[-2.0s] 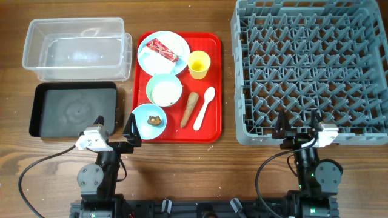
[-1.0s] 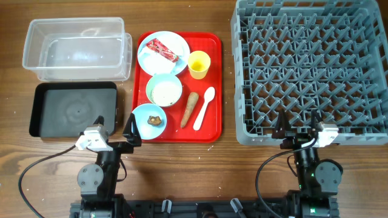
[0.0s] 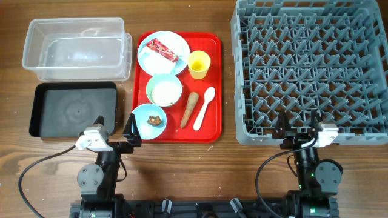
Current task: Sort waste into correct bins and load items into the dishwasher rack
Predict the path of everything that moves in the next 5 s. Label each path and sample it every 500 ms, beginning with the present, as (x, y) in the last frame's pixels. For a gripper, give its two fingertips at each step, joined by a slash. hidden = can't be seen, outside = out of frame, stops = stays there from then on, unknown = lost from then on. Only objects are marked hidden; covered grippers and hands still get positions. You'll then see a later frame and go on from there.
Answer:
red wrapper: (162, 50) (162, 50) (162, 50) (162, 50) (162, 50) (162, 50) (162, 50) (163, 50) (164, 53) (163, 57) (144, 51)
white napkin: (161, 57) (161, 57) (161, 57) (161, 57) (161, 57) (161, 57) (161, 57) (161, 57) (163, 58) (167, 58) (150, 55)
robot's left gripper: (103, 116)/(132, 114) (103, 116)/(132, 114) (103, 116)/(132, 114) (99, 115)/(129, 112) (89, 92)/(122, 86) (113, 46)/(147, 46) (142, 34)/(172, 35) (149, 41)/(174, 33) (152, 54)/(176, 45) (162, 51)/(162, 51) (146, 39)/(146, 39)
robot's right gripper: (282, 109)/(312, 111) (283, 109)/(314, 110) (287, 106)/(319, 106) (284, 106)/(320, 101) (276, 87)/(313, 73) (276, 65)/(311, 54) (274, 63)/(306, 53) (274, 62)/(306, 55) stops

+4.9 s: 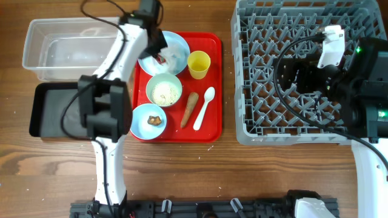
red wrapper: (158, 55) (92, 36) (82, 52) (80, 56) stops
white napkin: (165, 57) (91, 49) (78, 54) (76, 56) stops
yellow cup: (199, 64) (199, 64) (199, 64) (199, 64) (199, 64) (199, 64) (198, 61) (212, 50) (215, 44) (217, 46) (265, 70)
robot's left gripper: (154, 49)/(154, 49) (88, 25)/(88, 25) (60, 48)/(81, 28) (79, 44)/(102, 26) (149, 47)/(176, 40) (181, 58)/(197, 57) (190, 62)/(190, 62) (204, 54)/(204, 54) (210, 49)/(210, 49) (217, 52)/(217, 49) (196, 60)/(206, 58)
robot's right gripper: (274, 61)/(305, 57) (274, 61)/(305, 57) (274, 62)/(305, 57) (274, 62)/(305, 58) (273, 64)/(305, 60) (273, 65)/(303, 62) (273, 65)/(303, 62) (249, 59)/(265, 52) (229, 61)/(231, 46) (218, 55)/(220, 44) (265, 64)/(280, 67)

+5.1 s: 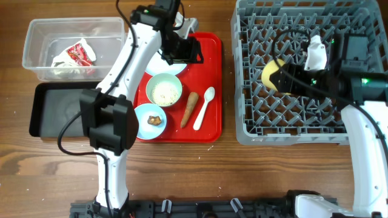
yellow cup: (276, 76) (279, 116) (274, 121) stops
green bowl: (164, 90) (164, 90) (164, 90) (164, 90) (164, 90) (164, 89) (164, 84) (126, 89) (95, 100) (82, 99) (68, 90)
white rice: (164, 93) (164, 93) (164, 93) (164, 93) (165, 94) (166, 93) (165, 88) (126, 93) (93, 106) (83, 113) (76, 117)
robot's left gripper: (189, 60)/(203, 61) (173, 57)/(196, 59) (173, 57)/(196, 59) (162, 64)/(186, 63) (179, 87)/(195, 87) (181, 88)/(186, 88) (189, 81)/(189, 81) (131, 77)/(131, 77) (105, 91)/(105, 91) (78, 87)/(78, 87) (52, 81)/(52, 81)
robot's right gripper: (272, 79)/(290, 83) (273, 113)/(293, 116) (263, 104)/(294, 110) (232, 56)/(259, 58) (249, 54)/(278, 57) (250, 56)/(280, 58) stops

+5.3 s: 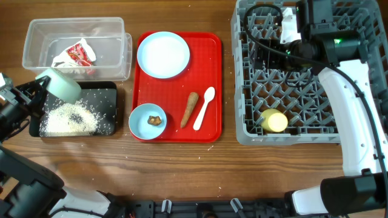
green bowl: (59, 85) (64, 90) (88, 82) (145, 71) (171, 88) stops
blue bowl: (148, 121) (148, 121) (148, 121) (148, 121) (148, 121) (148, 121) (148, 121) (127, 112) (89, 98) (95, 98) (133, 98)
brown food scrap: (155, 121) (155, 121) (155, 121) (155, 121) (155, 121) (155, 121) hidden hidden (88, 109) (80, 119) (80, 119)
robot's left gripper: (49, 78)/(49, 78) (50, 80)/(50, 80) (66, 79)/(66, 79) (181, 63)/(181, 63) (180, 88)/(190, 89) (162, 106)/(179, 106) (167, 122)/(172, 121) (155, 101)/(155, 101) (85, 86)/(85, 86) (74, 88)/(74, 88) (137, 90)/(137, 90)

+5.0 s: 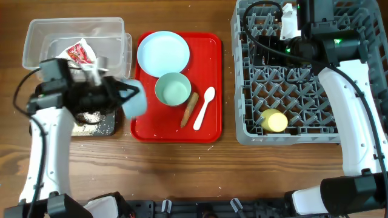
green bowl: (173, 89) (173, 89) (173, 89) (173, 89) (173, 89) (176, 89) (179, 90) hidden hidden hidden (265, 12)
blue bowl: (133, 98) (142, 108) (151, 117) (154, 120) stops
robot's left gripper: (137, 90)/(137, 90) (159, 114)/(159, 114) (161, 117)/(173, 118) (160, 109)/(176, 109) (132, 97)/(156, 92) (99, 98)/(124, 83) stops
robot's right gripper: (250, 52)/(280, 54) (250, 53)/(280, 54) (250, 53)/(280, 54) (207, 70)/(233, 68) (182, 79)/(202, 75) (189, 82)/(192, 80) (194, 63)/(194, 63) outside outside (266, 14)/(279, 1) (247, 16)/(267, 1)

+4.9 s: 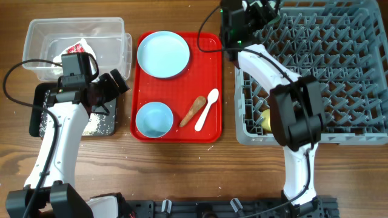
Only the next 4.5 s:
blue bowl: (154, 120) (154, 120) (210, 78) (266, 37) (294, 19) (290, 24) (288, 25) (292, 21) (291, 21) (298, 15)
robot's right gripper: (262, 11)/outside (169, 93)/(185, 89) (171, 118)/(172, 118) (263, 42)/(263, 42) (321, 9)/(322, 9) (290, 16)/(290, 16) (263, 26)/(271, 14) outside/(335, 6) (292, 36)/(300, 42) (300, 32)/(300, 32)

